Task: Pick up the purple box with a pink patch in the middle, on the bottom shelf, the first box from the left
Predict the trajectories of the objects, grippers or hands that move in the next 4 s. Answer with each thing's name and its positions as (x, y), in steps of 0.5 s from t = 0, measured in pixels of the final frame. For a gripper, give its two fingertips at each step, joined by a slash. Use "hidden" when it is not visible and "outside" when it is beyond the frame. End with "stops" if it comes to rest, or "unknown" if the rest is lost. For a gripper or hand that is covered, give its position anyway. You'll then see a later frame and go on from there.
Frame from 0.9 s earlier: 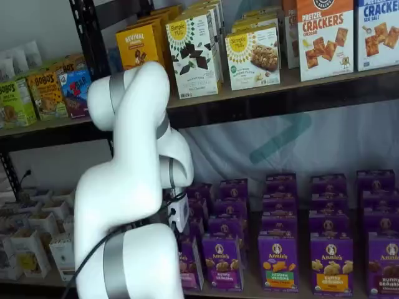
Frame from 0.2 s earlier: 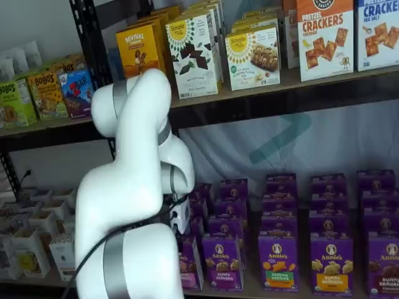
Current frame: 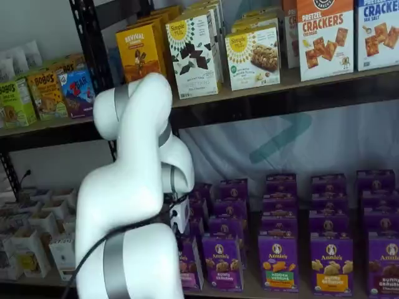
gripper: (180, 248)/(187, 230) (182, 251)/(189, 234) (183, 258)/(189, 241) (183, 263)/(189, 245) (183, 262)/(188, 249) (184, 262)/(187, 251) stops

